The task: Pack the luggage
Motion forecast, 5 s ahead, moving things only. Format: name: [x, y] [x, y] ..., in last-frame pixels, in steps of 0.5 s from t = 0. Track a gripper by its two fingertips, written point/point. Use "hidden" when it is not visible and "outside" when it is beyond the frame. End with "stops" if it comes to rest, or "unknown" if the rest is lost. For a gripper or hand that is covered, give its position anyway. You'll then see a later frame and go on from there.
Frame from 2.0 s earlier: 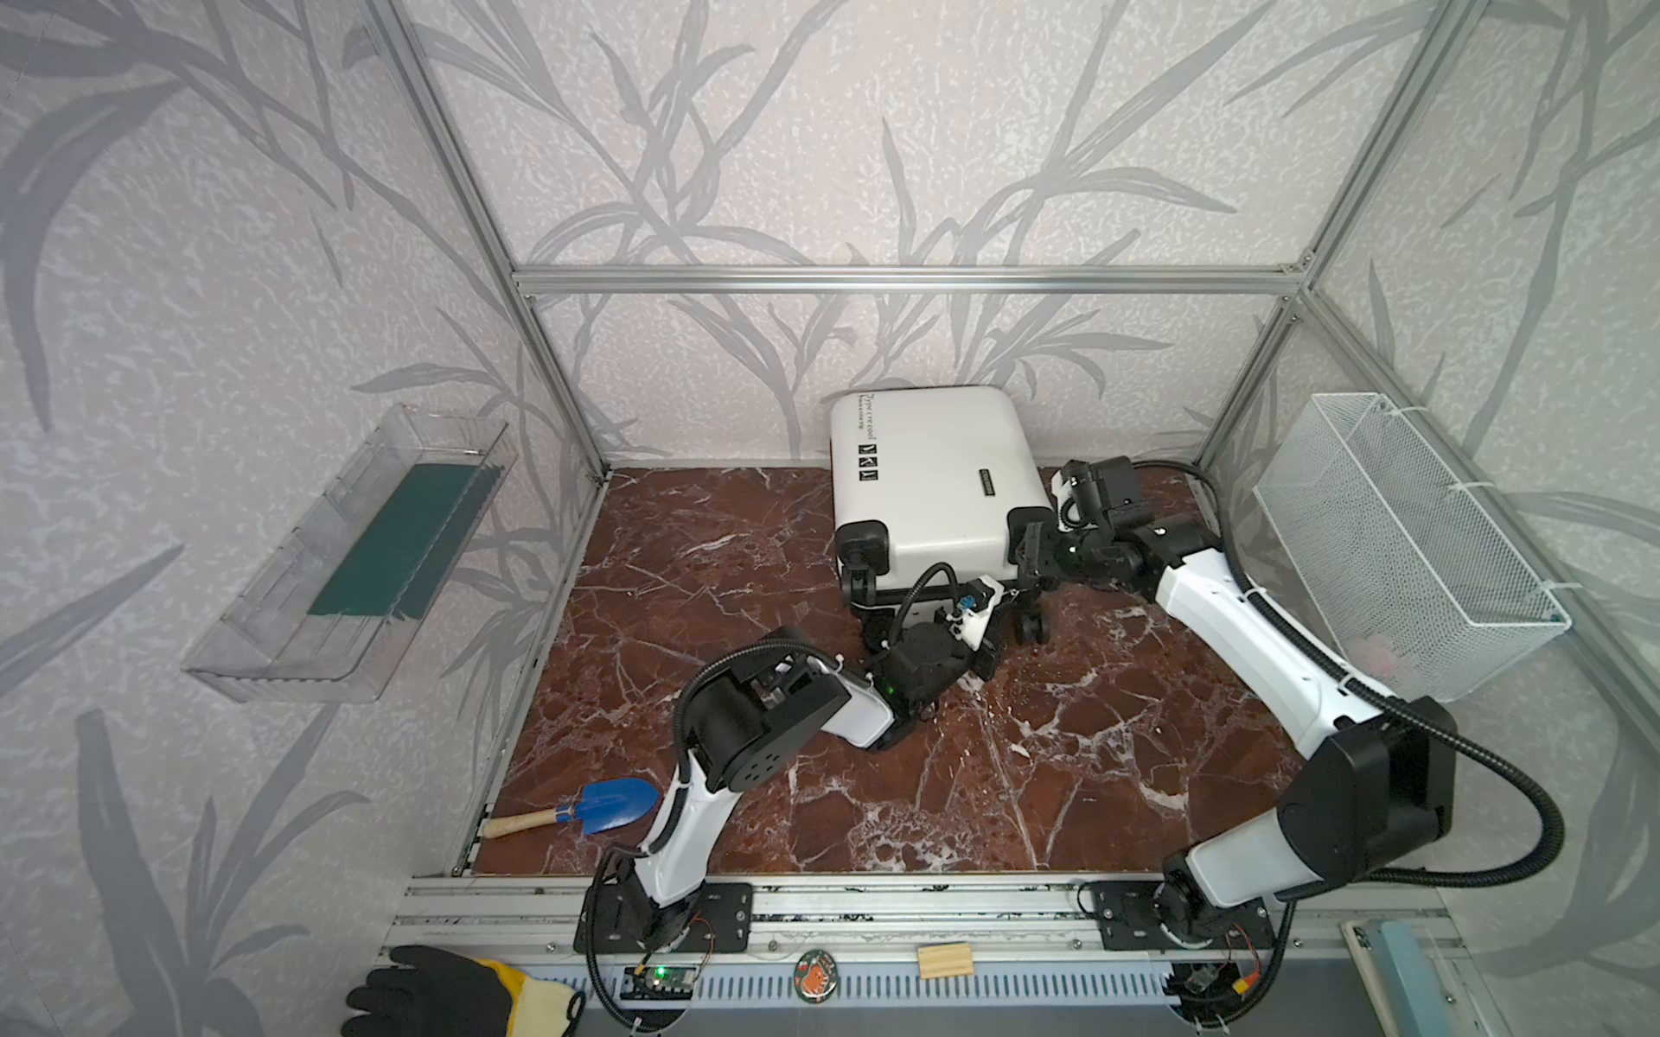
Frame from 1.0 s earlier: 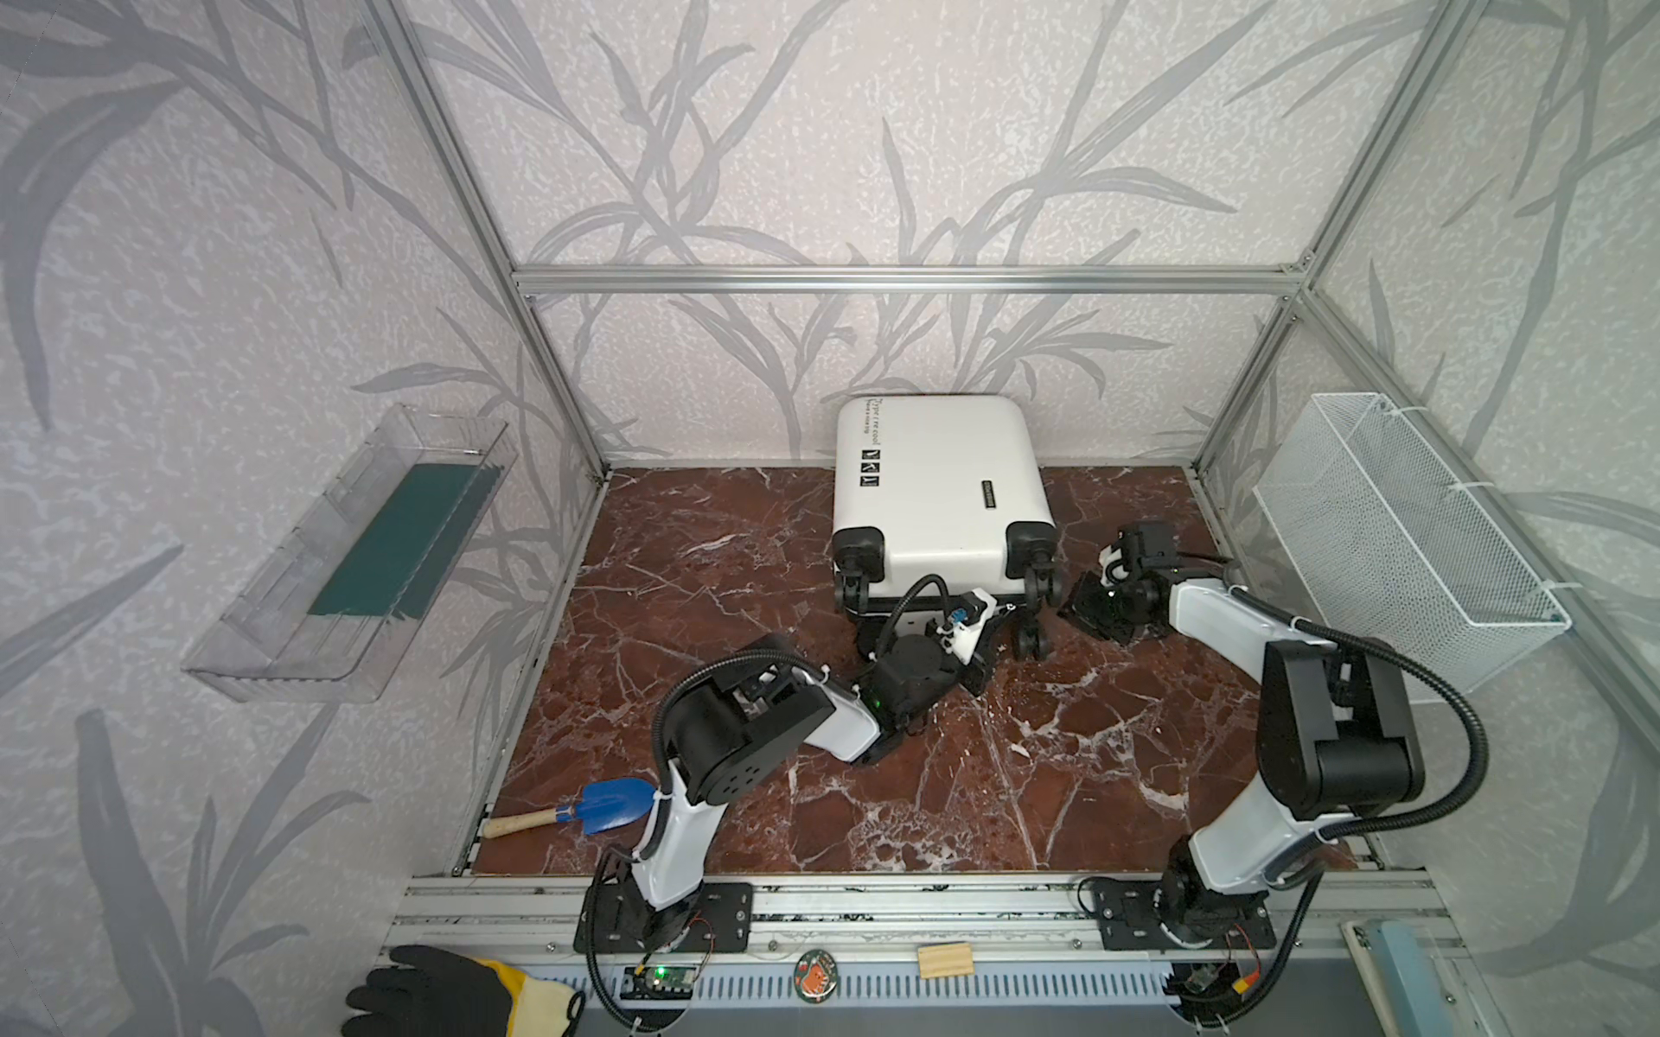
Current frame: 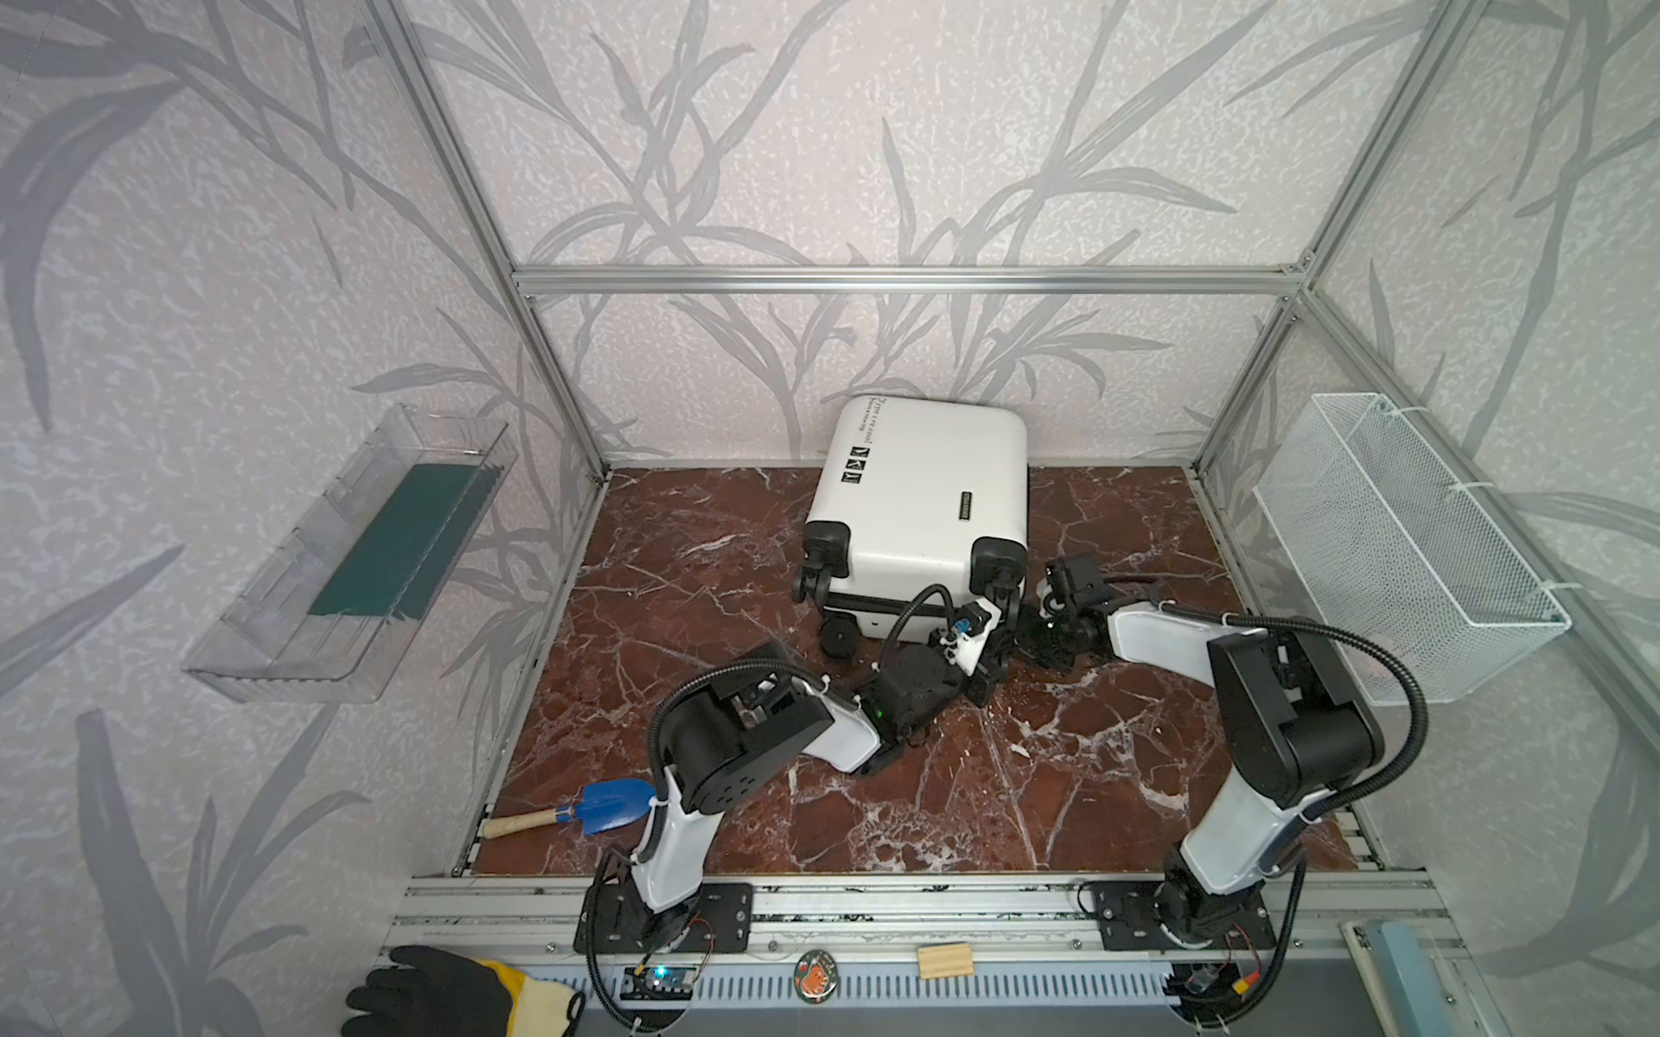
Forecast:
robot's left gripper: [1007, 631]/[1008, 632] [1003, 633]/[1007, 636] [961, 648]/[1001, 689] [937, 594]/[988, 634] [946, 601]/[995, 636] [971, 606]/[1021, 637] [978, 596]/[1024, 620] [977, 594]/[1008, 609] [956, 591]/[989, 606] stops
robot's right gripper: [1001, 648]/[1006, 651] [1002, 649]/[1007, 652] [1028, 625]/[1043, 635] [1050, 594]/[1082, 609] [1046, 627]/[1083, 634] [1051, 659]/[1088, 667] [1050, 657]/[1087, 664] [1045, 657]/[1081, 663] [1033, 656]/[1068, 659] [1016, 648]/[1050, 649] [1016, 648]/[1051, 649]

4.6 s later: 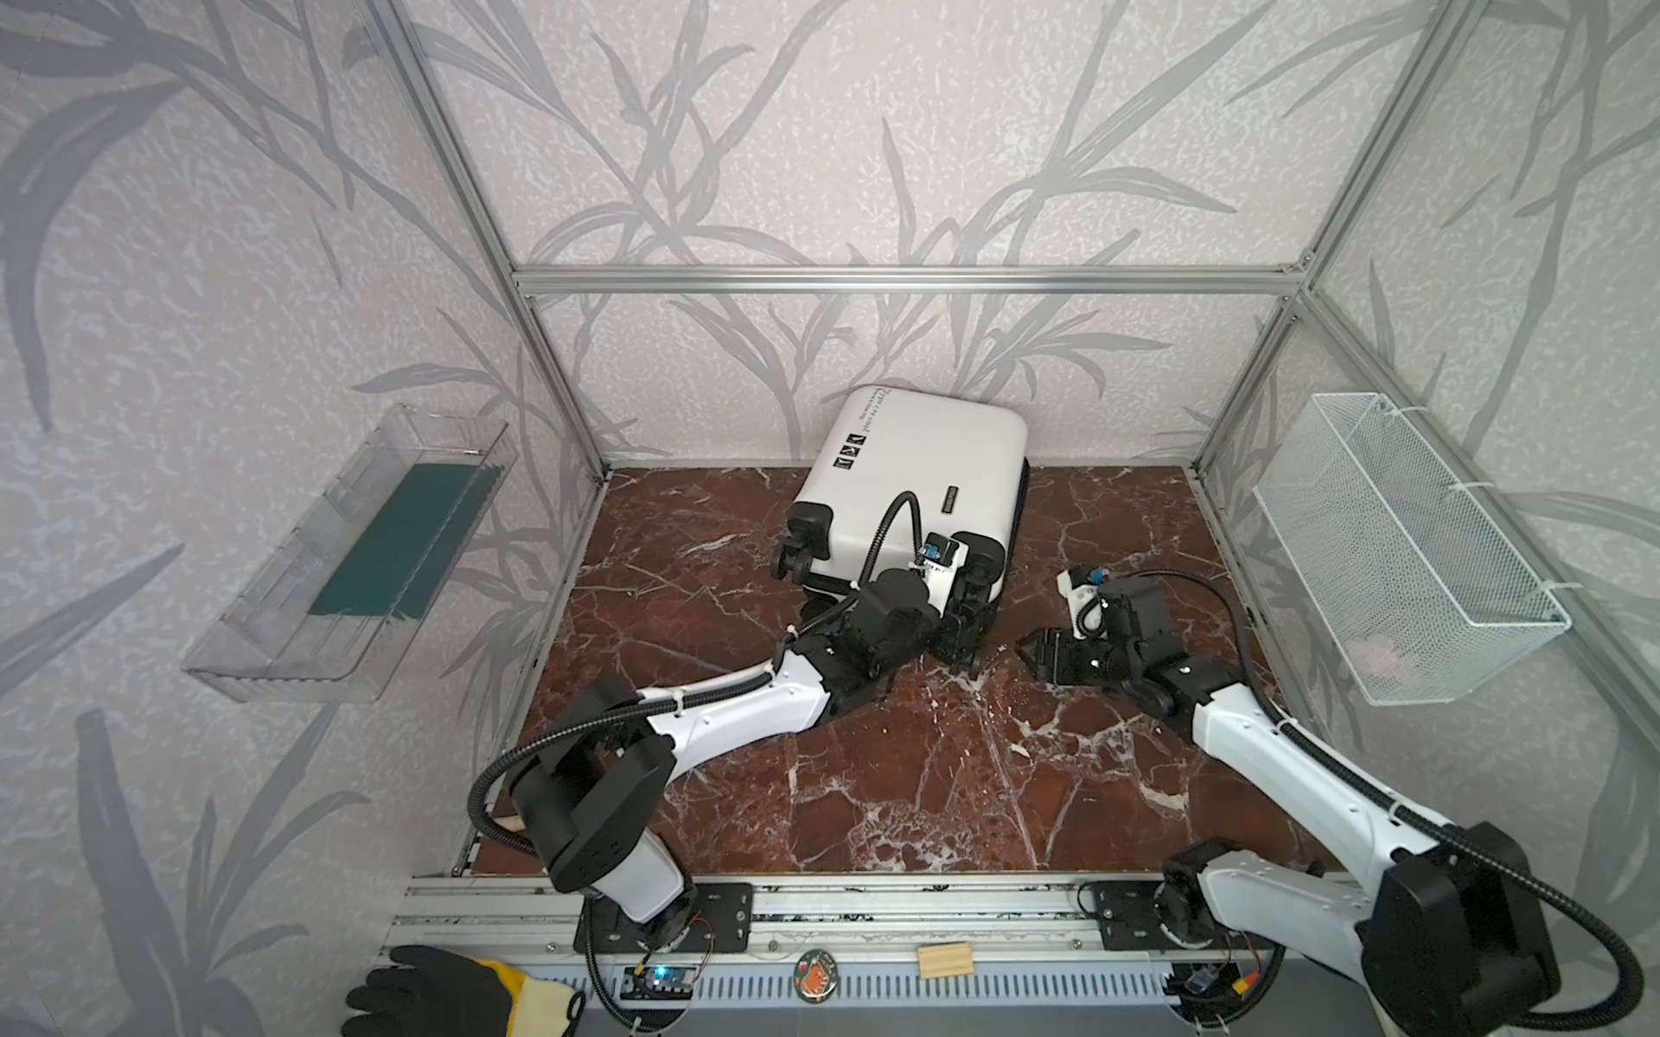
white hard-shell suitcase: [910, 511] [913, 508] [921, 506] [934, 511] [934, 511] [934, 511] [934, 511] [936, 511] [943, 515] [942, 525] [930, 558]
robot's left gripper: [952, 589]/[987, 606] [962, 593]/[983, 602] [950, 590]/[972, 605] [955, 604]/[974, 625] [954, 604]/[974, 625] [954, 605]/[973, 626] [954, 605]/[973, 626] [955, 605]/[975, 625] [960, 614]/[979, 635] [946, 625]/[965, 646] [890, 665]/[910, 687]
robot's right gripper: [1016, 648]/[1051, 649] [1016, 647]/[1050, 648] [1007, 646]/[1040, 645] [983, 665]/[1014, 658] [975, 655]/[998, 649] [973, 641]/[988, 638] [976, 637]/[986, 635] [981, 639]/[983, 638] [1007, 642]/[1009, 642] [1021, 615]/[1023, 615] [1063, 588]/[1065, 589]

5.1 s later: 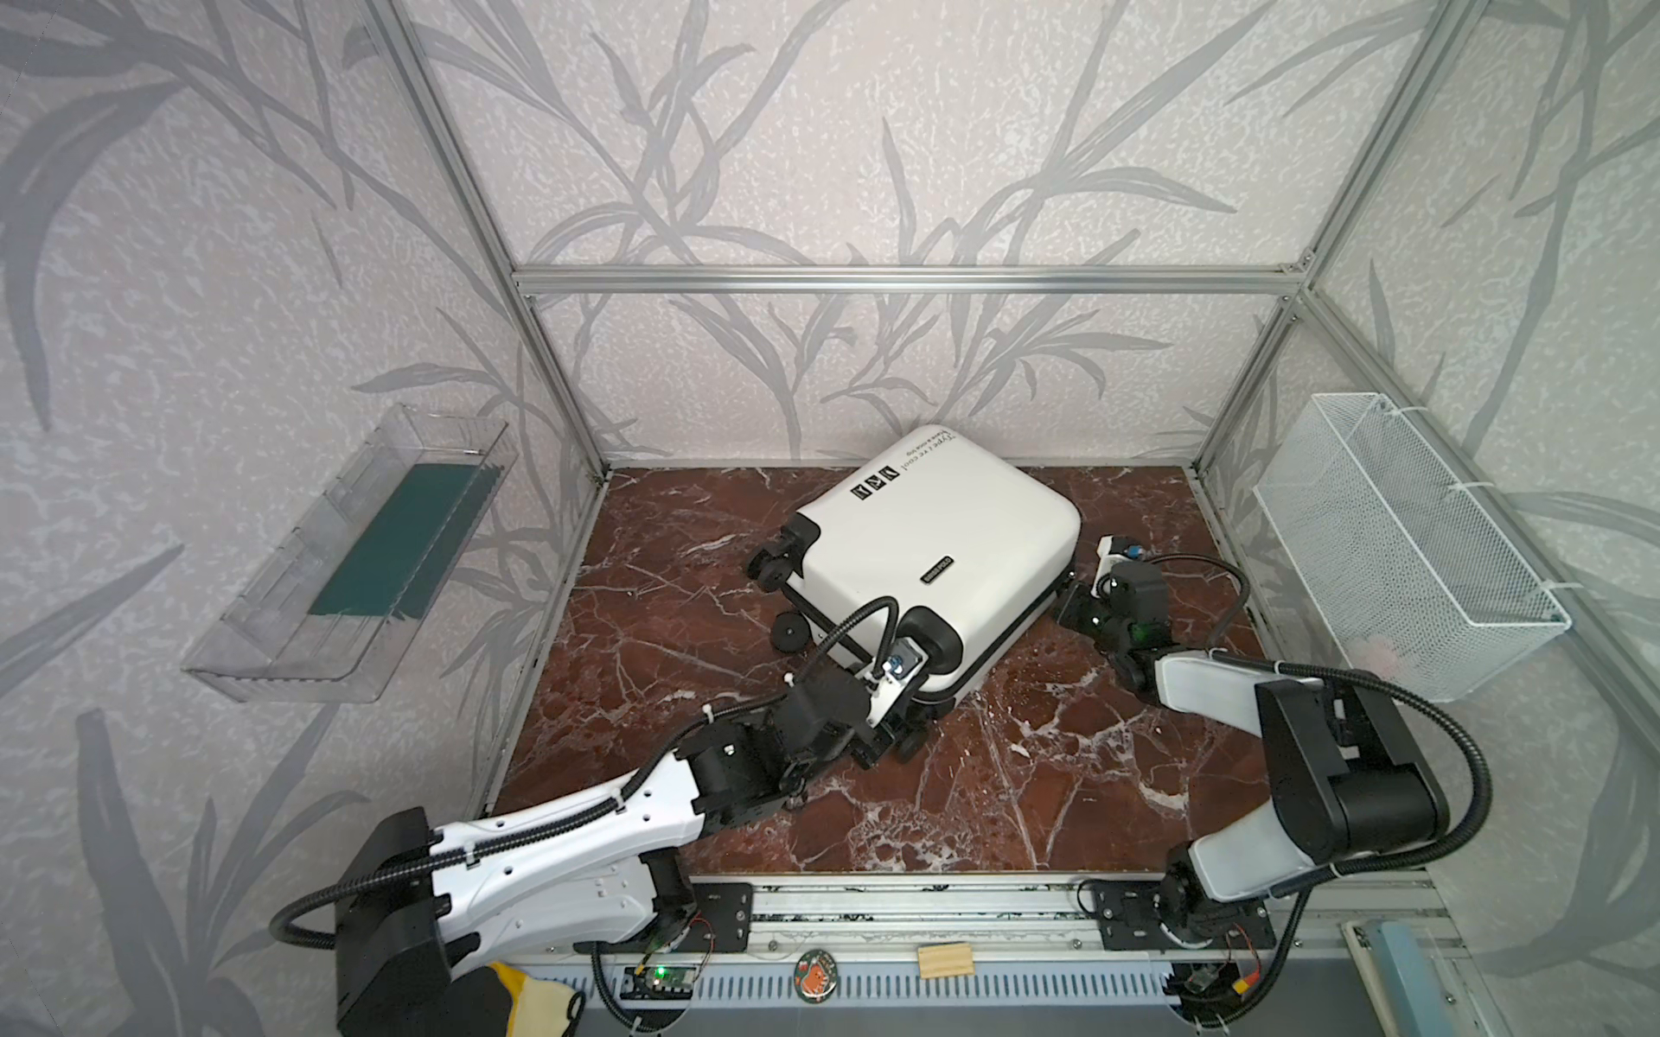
white hard-shell suitcase: [929, 563] [905, 560] [897, 565] [897, 565] [897, 565] [897, 565] [898, 563] [906, 562] [896, 559] stops
robot's left gripper: [885, 669]/[905, 690] [866, 671]/[888, 691] [844, 659]/[881, 690] [782, 586]/[845, 597] [758, 592]/[814, 581] [767, 597]/[821, 583] [774, 574]/[826, 560] [775, 517]/[826, 506] [784, 447]/[833, 437] [752, 593]/[801, 578] [769, 592]/[815, 575]
robot's right gripper: [1064, 587]/[1066, 588] [1040, 573]/[1041, 573] [1087, 558]/[1106, 573] [1062, 471]/[1092, 491] [999, 460]/[1029, 477] [988, 471]/[1015, 487] [996, 489]/[1016, 503] [1006, 543]/[1028, 555] [1025, 560]/[1051, 577] [1024, 561]/[1050, 580] [994, 587]/[1021, 602]

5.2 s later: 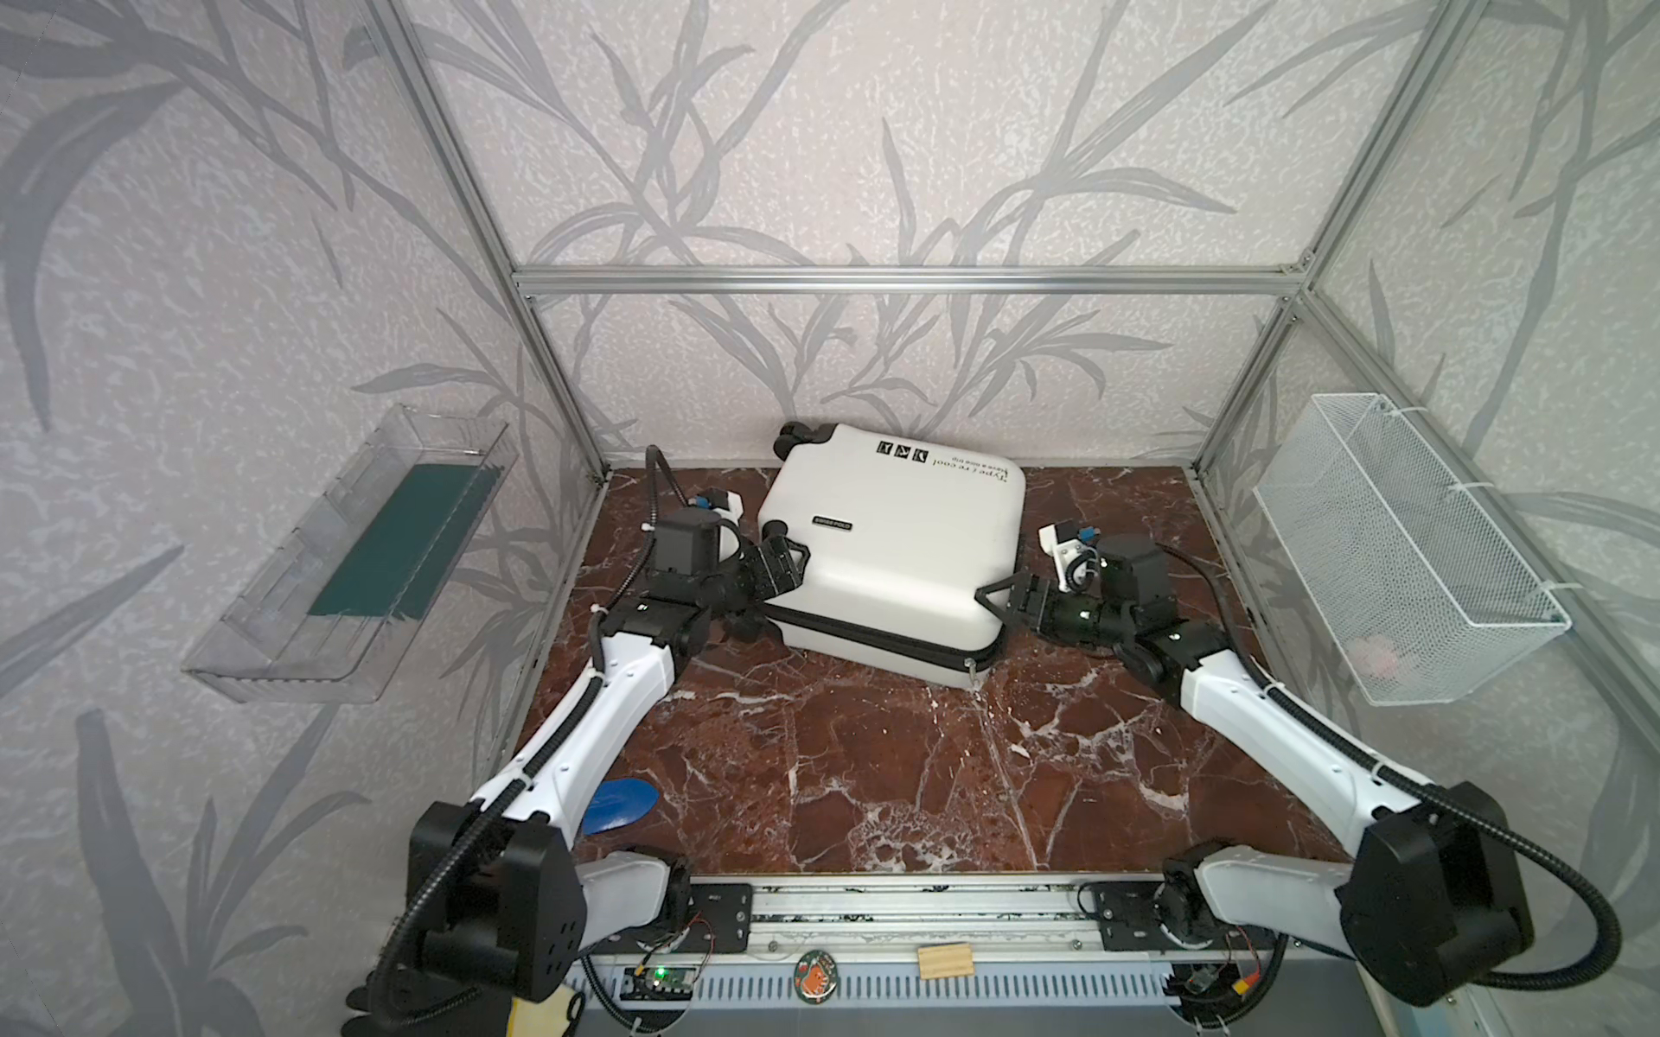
white hard-shell suitcase: [890, 550] [892, 544] [894, 539] [891, 538] [887, 537] [885, 535] [875, 537] [840, 560] stops
robot's left gripper: [762, 570]/[810, 553] [759, 542]/[808, 527] [750, 578]/[799, 563] [752, 610]/[798, 592] [760, 604]/[804, 585] [752, 569]/[798, 548] [749, 547]/[795, 528] [727, 555]/[780, 538] [688, 545]/[740, 523] [681, 571]/[729, 544] [714, 567]/[760, 542]
robot's right gripper: [976, 595]/[1004, 609] [1005, 572]/[1031, 590] [1033, 452]/[1056, 479] [994, 404]/[1010, 429] [965, 466]/[979, 489] [986, 498]/[995, 518] [953, 568]/[964, 585] [951, 598]/[972, 613] [977, 605]/[1001, 614] [983, 616]/[1009, 626] [991, 612]/[1017, 621]

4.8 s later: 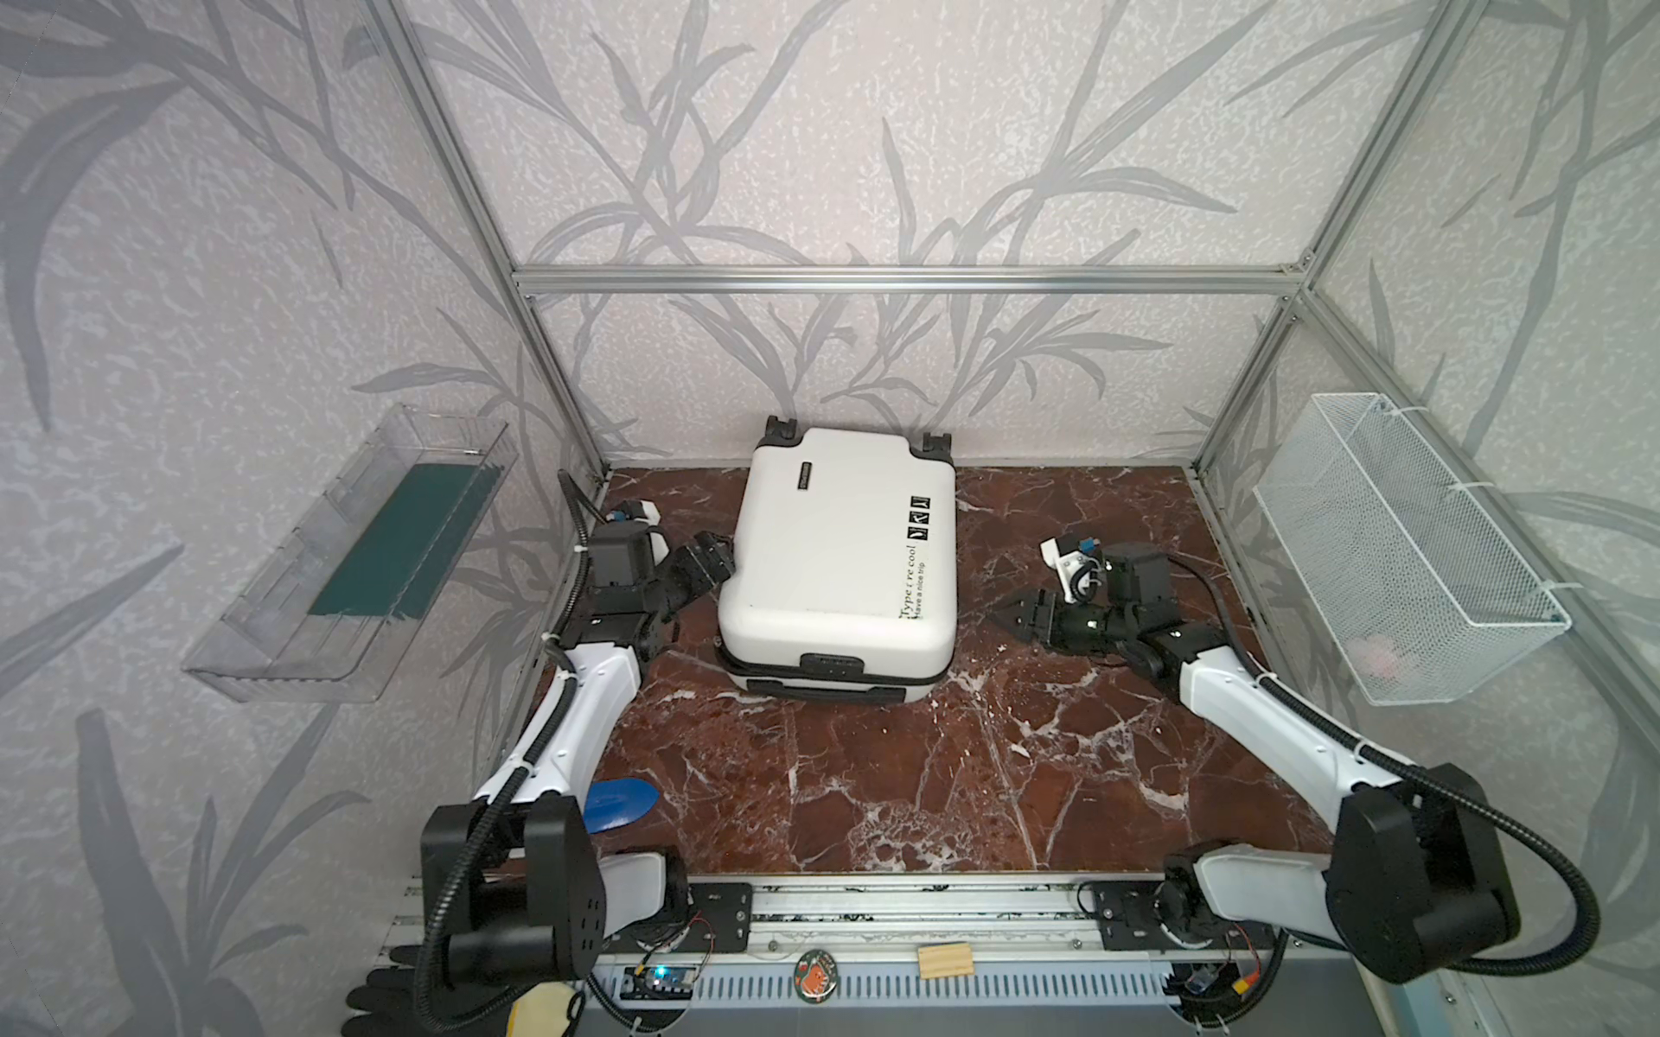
white hard-shell suitcase: [840, 560] [851, 563] [851, 563] [851, 563] [860, 563] [877, 565] stops
robot's left gripper: [686, 571]/[733, 543] [738, 575]/[786, 554] [679, 565]/[732, 536] [674, 602]/[725, 570] [703, 597]/[753, 569] [673, 613]/[725, 580] [674, 637]/[724, 603] [682, 683]/[727, 646] stops
robot's right gripper: [988, 613]/[1014, 622] [996, 629]/[1021, 636] [997, 644]/[1023, 650] [997, 648]/[1021, 655] [999, 632]/[1021, 639] [1002, 626]/[1024, 631] [1009, 662]/[1031, 665] [993, 683]/[1013, 677] [988, 673]/[1007, 666] [982, 671]/[998, 664] [982, 658]/[997, 651]

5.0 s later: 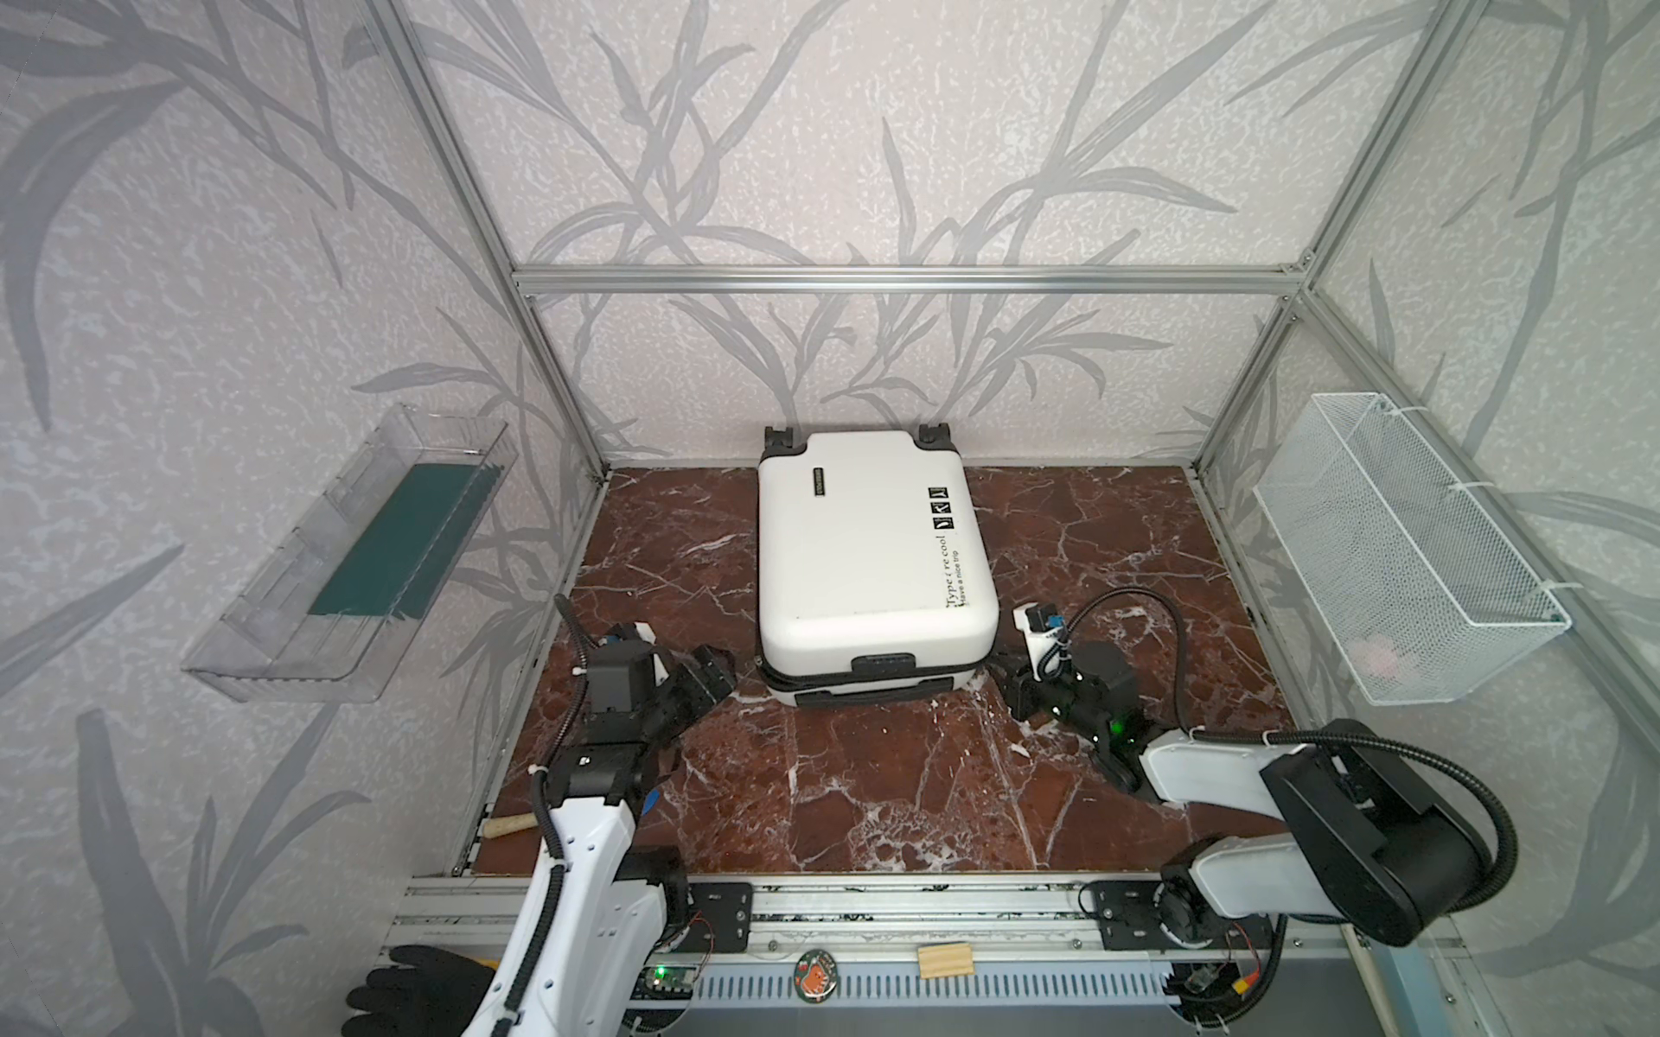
white hard-shell suitcase: [874, 563] [871, 563] [870, 561] [869, 560] [866, 557] [868, 547] [886, 547] [890, 547] stops
robot's left gripper: [686, 695]/[731, 657] [686, 695]/[732, 657] [686, 695]/[732, 657] [687, 695]/[732, 657] [706, 721]/[751, 690] [709, 719]/[756, 694] [719, 661]/[773, 654] [747, 640]/[794, 645] [745, 669]/[791, 674] [769, 668]/[809, 679] [790, 658]/[823, 671]
robot's right gripper: [982, 659]/[997, 651] [973, 670]/[986, 662] [974, 665]/[988, 656] [974, 661]/[976, 660] [975, 656]/[977, 655] [981, 640]/[983, 640] [1008, 626]/[1010, 625] [1008, 626]/[1009, 626] [1014, 617]/[1016, 617] [1022, 606]/[1024, 606] [1023, 605]/[1025, 605]

